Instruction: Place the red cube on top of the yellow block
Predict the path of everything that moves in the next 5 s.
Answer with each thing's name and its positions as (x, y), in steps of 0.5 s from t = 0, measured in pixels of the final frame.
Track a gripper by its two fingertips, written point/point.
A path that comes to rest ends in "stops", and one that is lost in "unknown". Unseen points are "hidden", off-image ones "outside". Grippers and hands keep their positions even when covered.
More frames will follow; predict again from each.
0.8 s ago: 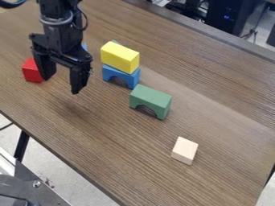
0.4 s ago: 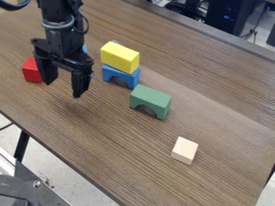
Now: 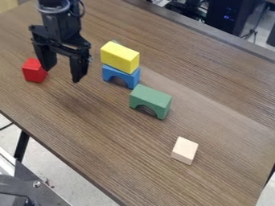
red cube: (35, 70) (35, 70) (35, 70) (35, 70) (35, 70) (35, 70) (36, 70) (37, 70) (64, 53) (88, 41) (108, 29)
black gripper: (48, 71)/(76, 82) (35, 61)/(63, 70) (22, 52)/(50, 57) (14, 53)/(43, 56) (16, 60)/(44, 62) (19, 66)/(48, 70) (26, 70)/(49, 74) (29, 71)/(50, 75) (57, 54)/(77, 62) (82, 42)/(101, 52) (102, 32)/(122, 40)

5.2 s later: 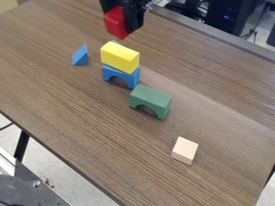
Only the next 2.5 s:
red cube: (118, 22) (130, 31) (124, 36) (115, 39) (115, 43) (117, 45)
black gripper: (112, 25)/(131, 33) (122, 33)/(142, 40) (116, 39)/(136, 44) (108, 40)/(127, 47) (107, 43)/(128, 51) (107, 43)/(133, 50)

